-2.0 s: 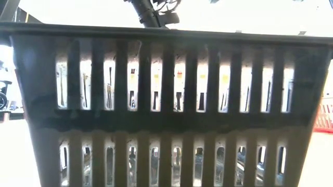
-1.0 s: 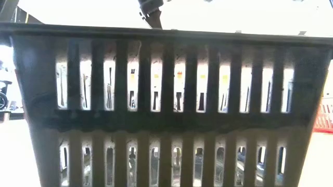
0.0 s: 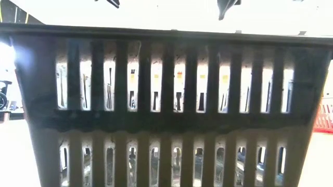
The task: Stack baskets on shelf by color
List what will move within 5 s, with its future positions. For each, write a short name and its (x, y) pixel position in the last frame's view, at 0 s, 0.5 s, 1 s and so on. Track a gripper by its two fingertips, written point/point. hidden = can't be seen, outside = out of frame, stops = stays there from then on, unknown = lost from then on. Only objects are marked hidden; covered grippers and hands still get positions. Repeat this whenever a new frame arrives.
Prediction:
black plastic basket: (169, 112) (169, 112) (169, 112) (169, 112) (169, 112) (163, 106) (137, 77) (110, 48) (97, 40) (100, 41) (99, 25)
left gripper: (118, 8)/(119, 5) (100, 18)/(102, 13) (90, 14)/(92, 7) (82, 10)/(84, 2) outside outside outside outside outside outside outside
right gripper: (219, 20)/(223, 19) outside outside (235, 39)/(242, 37) (227, 62)/(244, 60) (216, 79)/(240, 78) (189, 71)/(216, 80) (162, 63)/(191, 81) (143, 48)/(152, 56) (135, 41)/(138, 45) (131, 27)/(134, 30)

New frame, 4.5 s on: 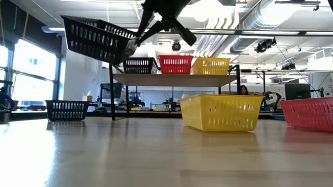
black plastic basket: (100, 41) (99, 25) (100, 19) (102, 19) (103, 18) (106, 18) (115, 20) (129, 20) (137, 31) (142, 50) (141, 55)
left gripper: outside outside outside outside (86, 16)/(91, 10) (93, 11)/(96, 7) (103, 9)/(105, 7) (121, 10)/(123, 9) (131, 24)/(133, 22) (136, 45)/(137, 43) (137, 51)/(138, 49)
right gripper: (135, 41)/(138, 45) (131, 27)/(134, 30) (129, 20)/(133, 23) (129, 17)/(132, 19) (128, 15)/(133, 18) (125, 13)/(135, 19) outside outside outside outside outside

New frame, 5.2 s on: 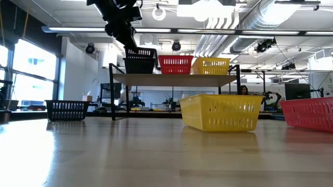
black plastic basket: (141, 57) (141, 60) (140, 62) (140, 64) stops
left gripper: (137, 53)/(138, 51) (139, 53)/(138, 49) (134, 41)/(133, 36) (128, 26)/(128, 20) (115, 15)/(117, 9) (103, 14)/(105, 12) stops

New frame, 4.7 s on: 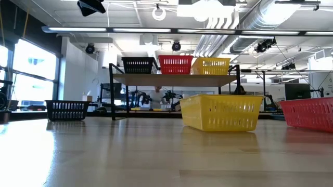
yellow plastic basket: hidden hidden hidden (289, 32) (257, 26) (226, 19) (207, 21) (208, 35) (209, 48) (210, 52) (211, 55)
left gripper: (103, 14)/(106, 11) (103, 14)/(106, 12) (104, 15)/(106, 13) (104, 16)/(107, 14) (105, 17)/(107, 13) (105, 18)/(107, 12) (106, 19)/(107, 12) stops
right gripper: outside outside outside outside outside outside (209, 20)/(211, 18) (211, 35)/(213, 32) (214, 49)/(215, 47) (215, 52)/(216, 50) (216, 55)/(217, 52)

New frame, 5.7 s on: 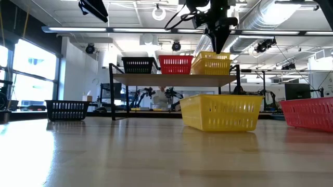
red plastic basket: hidden hidden hidden hidden hidden hidden hidden hidden hidden (2, 77) (44, 32)
right gripper: (218, 55)/(215, 52) (212, 42)/(209, 38) (206, 29)/(203, 25) (201, 18)/(199, 12) outside outside outside outside outside outside outside

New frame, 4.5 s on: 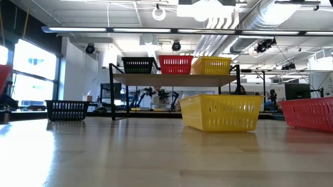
red plastic basket: (2, 77) (44, 32) (102, 41) (114, 41) (125, 41) (135, 41) (141, 40) (147, 39) (155, 41) (163, 45) (169, 42)
left gripper: outside outside (83, 43)/(86, 39) (95, 45)/(98, 42) (107, 47)/(109, 44) (117, 49)/(119, 45) (122, 48)/(123, 45) (126, 48)/(127, 45) (130, 47)/(133, 43) (132, 47)/(139, 40) (133, 40)/(144, 31)
right gripper: outside outside outside outside outside (135, 16)/(125, 15) (143, 25)/(137, 23) (150, 33)/(150, 30) (157, 38)/(159, 34) (163, 39)/(165, 36) (167, 32)/(169, 29)

